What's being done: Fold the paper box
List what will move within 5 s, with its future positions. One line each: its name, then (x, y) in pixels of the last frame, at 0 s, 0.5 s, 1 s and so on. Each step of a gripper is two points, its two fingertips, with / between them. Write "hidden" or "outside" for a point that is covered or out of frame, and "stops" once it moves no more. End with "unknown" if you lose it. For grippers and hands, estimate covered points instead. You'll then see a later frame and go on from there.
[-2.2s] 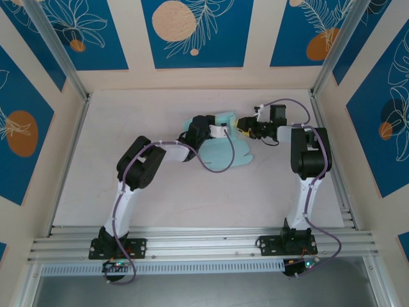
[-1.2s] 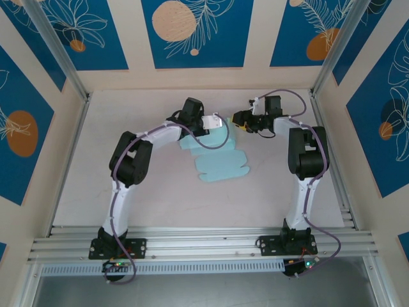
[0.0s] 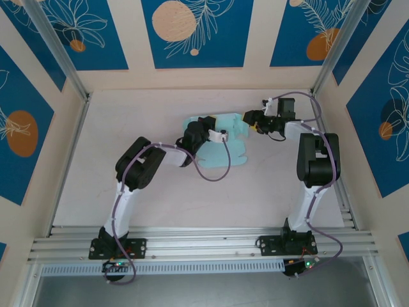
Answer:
robot's right gripper: (241, 118)/(247, 123) (241, 122)/(246, 127) (249, 118)/(253, 124) (252, 114)/(256, 120) (240, 120)/(244, 125) (237, 127)/(241, 131) (234, 128)/(239, 131) (232, 127)/(239, 130) (227, 130)/(234, 132) stops

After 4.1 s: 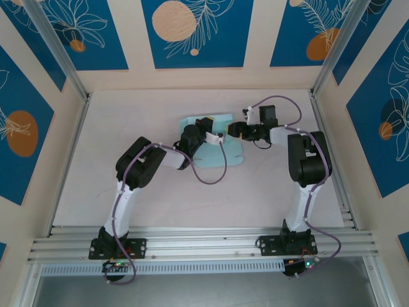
robot's right gripper: (226, 131)/(233, 132) (224, 130)/(232, 132) (225, 130)/(235, 132) (237, 128)/(246, 130) (255, 118)/(263, 122) (243, 120)/(251, 125) (233, 137)/(242, 141) (229, 138)/(238, 142) (225, 137)/(235, 140) (222, 135)/(233, 137) (224, 134)/(233, 135)

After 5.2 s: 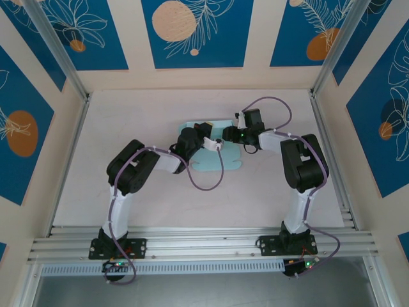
robot's left gripper: (212, 126)/(212, 126) (212, 126)/(212, 126) (213, 126)/(213, 126) (212, 126)/(212, 126) (213, 121)/(213, 133) (183, 97)/(203, 115) (160, 116)/(179, 116) (167, 123)/(185, 122) (168, 126)/(186, 125) (170, 128)/(187, 126) (174, 129)/(190, 127)
robot's right gripper: (225, 134)/(233, 135) (226, 134)/(233, 134) (229, 134)/(233, 134) (230, 133)/(232, 133) (231, 131)/(233, 131) (233, 131)/(234, 131) (229, 132)/(231, 132) (225, 136)/(227, 136) stops

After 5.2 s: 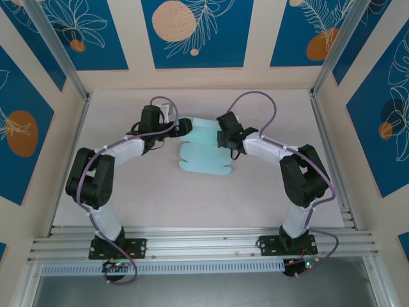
light blue paper box: (206, 146) (203, 145) (197, 145) (196, 145) (195, 145) (195, 146) stops
robot's left gripper: (176, 127)/(192, 125) (166, 132)/(184, 129) (147, 138)/(168, 135) (166, 150)/(183, 147) (170, 144)/(186, 141) (172, 138)/(186, 136) (165, 144)/(183, 139) (172, 140)/(185, 137) (179, 136)/(191, 135) (182, 138)/(195, 137) (163, 130)/(180, 134)
robot's right gripper: (224, 138)/(226, 138) (220, 139)/(222, 138) (218, 138)/(220, 137) (216, 137)/(218, 137) (215, 137)/(217, 137) (215, 137)/(217, 137) stops

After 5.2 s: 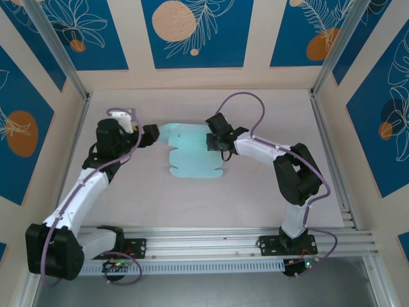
light blue paper box: (193, 149) (192, 150) (191, 150) (195, 153) (192, 150) (189, 153) (189, 154) (192, 156) (193, 157) (189, 157) (189, 157)
robot's left gripper: (139, 128)/(156, 126) (136, 128)/(142, 126) (158, 135)/(160, 134) (165, 140)/(168, 139) (152, 146)/(166, 140) (161, 155)/(176, 148) (167, 149)/(183, 143) (175, 144)/(190, 143) (183, 146)/(196, 145) (179, 138)/(191, 140) (165, 135)/(180, 138)
robot's right gripper: (214, 141)/(215, 141) (211, 144)/(213, 144) (210, 142)/(212, 141) (213, 143)/(215, 143) (211, 142)/(213, 142) (208, 144)/(210, 144) (207, 145)/(209, 144) (208, 145)/(210, 145) (211, 146)/(213, 146) (207, 147)/(209, 147) (207, 147)/(208, 147)

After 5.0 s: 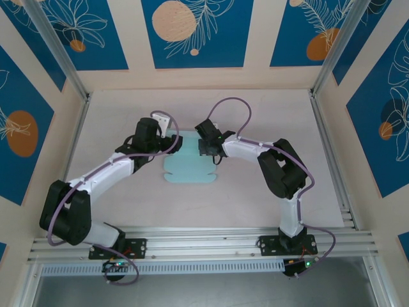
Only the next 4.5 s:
robot's left gripper: (164, 134)/(180, 138) (165, 136)/(181, 140) (171, 138)/(186, 141) (142, 126)/(156, 126) (143, 133)/(147, 132) (160, 135)/(161, 135) (163, 137)/(164, 137) (169, 140)/(169, 140) (166, 146)/(169, 146) (166, 153)/(171, 153)

